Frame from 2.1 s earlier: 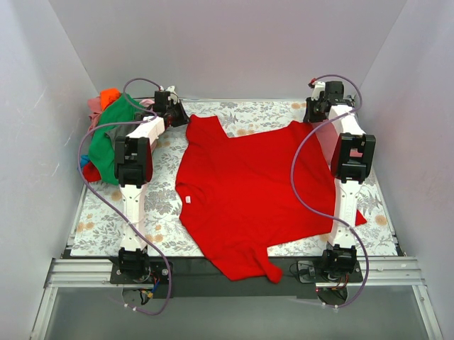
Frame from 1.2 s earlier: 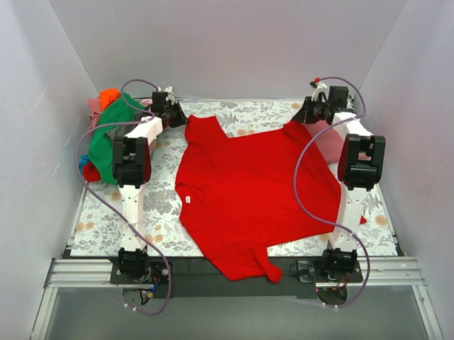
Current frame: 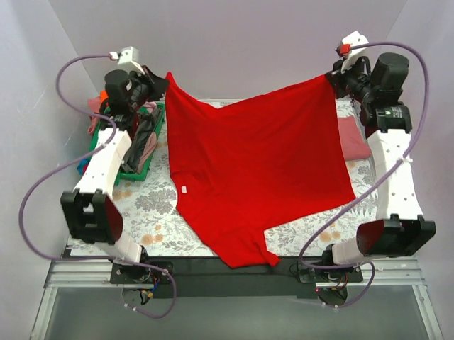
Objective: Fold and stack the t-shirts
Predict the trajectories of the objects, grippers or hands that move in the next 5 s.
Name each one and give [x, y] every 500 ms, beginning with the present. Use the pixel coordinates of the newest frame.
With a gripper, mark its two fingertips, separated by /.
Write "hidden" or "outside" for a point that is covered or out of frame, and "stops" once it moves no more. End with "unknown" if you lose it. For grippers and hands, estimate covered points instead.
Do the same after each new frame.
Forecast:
red t-shirt: [255, 164] [241, 101] [250, 135] [240, 183] [245, 190] [244, 186] [244, 187] [244, 188] [244, 190] [244, 193] [244, 196]
robot's left gripper: [166, 81]/[168, 80] [101, 27]/[103, 28] [72, 14]/[75, 15] [163, 77]/[165, 77] [181, 118]/[182, 117] [181, 104]/[182, 104] [180, 119]/[181, 119] [180, 125]/[182, 124] [179, 129]/[181, 129] [179, 138]/[180, 138] [178, 143]/[180, 143]
robot's right gripper: [327, 73]/[327, 73] [409, 25]/[409, 25] [440, 24]/[440, 24] [346, 86]/[346, 86] [316, 122]/[316, 122] [316, 111]/[316, 111] [314, 119]/[314, 119] [318, 124]/[318, 124] [319, 129]/[319, 129] [323, 132]/[323, 132] [325, 139]/[325, 139]

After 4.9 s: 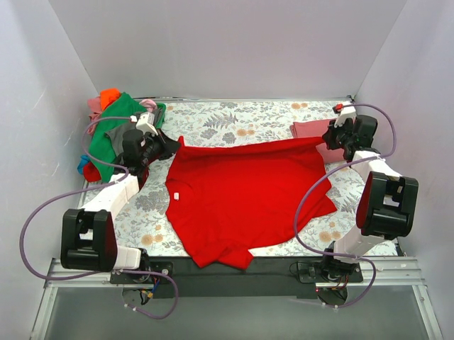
robot's left gripper: [179, 143]/[180, 143] [180, 152]/[181, 151] [179, 154]/[180, 153] [178, 154]/[180, 154] [179, 157]/[181, 157] [181, 163]/[182, 163] [176, 185]/[191, 179] [177, 188]/[190, 181] [186, 186]/[191, 184] [188, 184]/[190, 183] [200, 186]/[202, 185]
robot's right gripper: [324, 136]/[324, 136] [325, 143]/[325, 143] [325, 146]/[325, 146] [325, 150]/[325, 150] [324, 157]/[331, 155] [324, 155]/[330, 152] [322, 156]/[329, 153] stops

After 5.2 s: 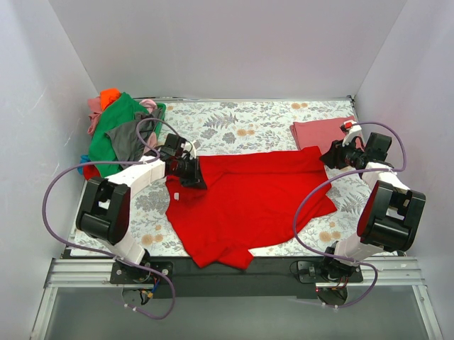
robot's left gripper: [206, 188]/[207, 188] [216, 197]/[221, 198] [195, 184]/[214, 185] [199, 189]/[211, 188] [213, 188]/[215, 187] [227, 189]/[236, 188] [179, 164]/[190, 158] [173, 166]/[182, 159] [176, 164]/[178, 163] [176, 153]/[178, 152] [174, 150]/[175, 149]
robot's right gripper: [320, 157]/[327, 155] [320, 158]/[326, 156] [319, 159]/[326, 157] [320, 160]/[327, 158] [320, 160]/[327, 158] [320, 160]/[327, 158] [320, 161]/[326, 159] [319, 161]/[326, 159] [319, 161]/[326, 159] [319, 161]/[326, 159] [314, 163]/[320, 161]

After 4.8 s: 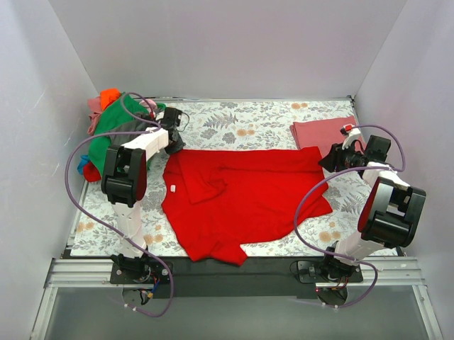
robot's left gripper: [174, 152]/[176, 151] [174, 150]/[176, 149] [174, 150]/[176, 149] [174, 151]/[176, 151] [173, 152]/[175, 151] [174, 152]/[175, 151] [172, 146]/[181, 142] [168, 140]/[182, 135] [167, 169]/[181, 164] stops
robot's right gripper: [319, 162]/[325, 160] [276, 168]/[280, 162] [225, 183]/[231, 177] [221, 182]/[224, 180] [227, 187]/[227, 187] [226, 191]/[228, 190] [247, 175]/[252, 168] [317, 144]/[327, 140] [315, 145]/[324, 144] [312, 147]/[319, 147] [312, 147]/[318, 147]

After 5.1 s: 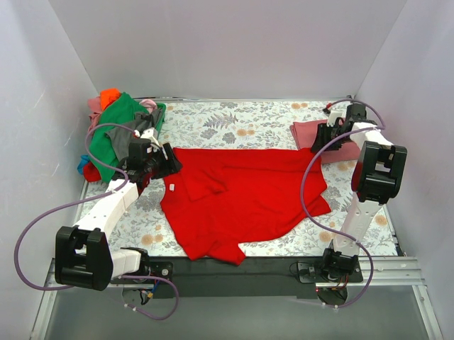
red t-shirt: [238, 196] [238, 196] [240, 195] [243, 192] [248, 188] [254, 181] stops
robot's left gripper: [167, 169]/[181, 165] [167, 169]/[181, 165] [167, 169]/[181, 165] [167, 169]/[181, 165] [166, 169]/[180, 165] [164, 168]/[181, 163] [172, 172]/[188, 166] [198, 199]/[212, 196] [218, 243]/[231, 246] [217, 241]/[231, 246] [192, 224]/[209, 222]
robot's right gripper: [311, 150]/[318, 150] [313, 152]/[314, 152] [316, 144]/[316, 144] [317, 138]/[317, 138] [318, 125]/[318, 125] [314, 117]/[318, 117] [298, 136]/[313, 131] [273, 183]/[280, 167] [286, 204]/[294, 185] [274, 221]/[274, 201] [254, 243]/[246, 227]

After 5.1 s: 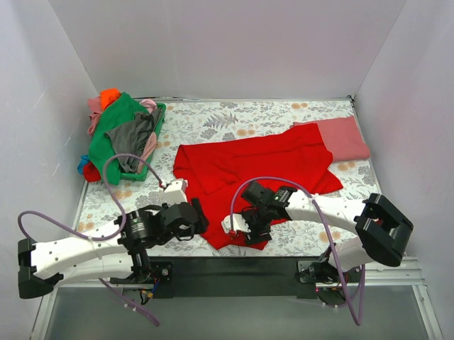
robot's left gripper: [191, 223]/[208, 220] [183, 218]/[199, 214] [183, 215]/[199, 212] [187, 211]/[203, 209] [203, 220]/[221, 224] [210, 224]/[225, 221] [218, 215]/[230, 209] [223, 214]/[231, 210] [227, 214]/[229, 214] [235, 205]/[237, 204] [220, 201]/[230, 196]
robot's right gripper: [254, 243]/[246, 228] [254, 250]/[247, 239] [249, 244]/[248, 243] [242, 209]/[242, 209] [253, 185]/[256, 179] [268, 182]/[271, 175] [270, 187]/[272, 179] stops

